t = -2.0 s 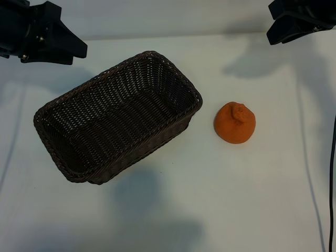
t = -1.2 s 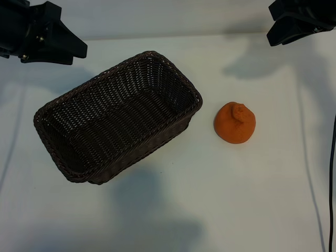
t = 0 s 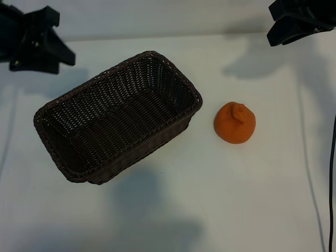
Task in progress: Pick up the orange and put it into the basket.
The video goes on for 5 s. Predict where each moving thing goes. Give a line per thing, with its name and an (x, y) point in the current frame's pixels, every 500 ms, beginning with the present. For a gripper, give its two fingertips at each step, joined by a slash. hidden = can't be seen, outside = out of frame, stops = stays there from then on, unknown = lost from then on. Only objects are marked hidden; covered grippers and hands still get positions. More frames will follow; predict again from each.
robot's left gripper: (59, 67)/(74, 59) (26, 76)/(45, 68) (9, 80)/(30, 70) (19, 102)/(39, 92) (21, 110)/(41, 101) (27, 123)/(46, 115) (30, 133)/(49, 124) (36, 138)/(54, 130) (43, 151)/(60, 142) (48, 146)/(64, 138) (56, 141)/(63, 137)

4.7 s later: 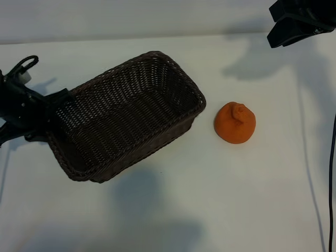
dark brown wicker basket: (122, 117) (123, 120) (124, 123) (120, 115) (116, 98) (117, 88) (124, 84) (129, 76) (141, 85) (145, 90) (150, 103)
robot's left gripper: (55, 141)/(63, 137) (56, 142)/(63, 138) (55, 144)/(62, 139) (43, 126)/(51, 122) (33, 99)/(41, 96) (33, 92)/(40, 90) (45, 92)/(52, 90) (53, 72)/(60, 70) (65, 78)/(71, 76) (73, 84)/(80, 82) (86, 98)/(92, 97)

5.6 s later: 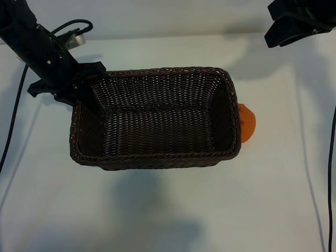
dark brown wicker basket: (155, 118) (149, 124) (150, 129) (152, 130) stops
robot's left gripper: (91, 109)/(97, 108) (87, 111)/(93, 110) (89, 116)/(95, 115) (88, 117)/(97, 115) (79, 119)/(98, 115) (77, 109)/(96, 105) (58, 84)/(78, 80) (56, 72)/(76, 68) (57, 68)/(77, 62) (61, 91)/(81, 86) (62, 91)/(81, 87)

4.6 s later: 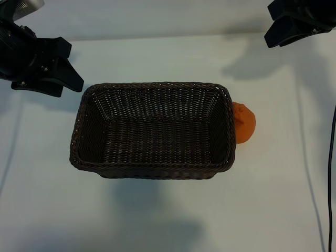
robot's right gripper: (269, 41)/(278, 40) (269, 41)/(278, 40) (266, 42)/(285, 40) (272, 45)/(294, 41) (278, 47)/(301, 42) (273, 66)/(294, 62) (268, 108)/(288, 104) (259, 111)/(278, 107) (254, 107)/(273, 105) (253, 101)/(272, 97) (254, 98)/(273, 94)

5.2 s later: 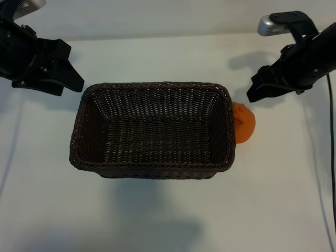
orange with knobby top: (235, 123) (235, 123) (235, 123) (235, 123) (234, 123) (249, 111) (272, 94) (257, 86) (225, 86) (191, 112) (186, 114)
robot's right gripper: (251, 98)/(270, 94) (237, 111)/(255, 106) (236, 116)/(254, 111) (233, 122)/(251, 118) (240, 120)/(243, 120) (255, 112)/(258, 111) (279, 86)/(283, 86) (276, 89)/(279, 89) (228, 74)/(232, 73) (190, 106)/(193, 104) (188, 110)/(191, 108)

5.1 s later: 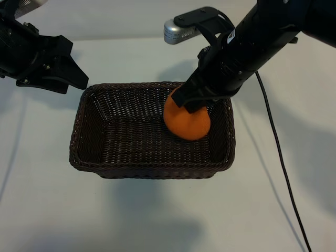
orange with knobby top: (187, 114) (186, 108) (182, 108) (181, 123) (181, 128) (181, 132) stops
robot's right gripper: (188, 108)/(191, 106) (187, 104)/(189, 101) (184, 104)/(185, 100) (181, 120)/(182, 117) (181, 125)/(182, 122) (177, 132)/(185, 115) (176, 117)/(184, 99) (184, 113)/(192, 94) (201, 108)/(211, 92) (235, 92)/(252, 84) (249, 90)/(267, 82)

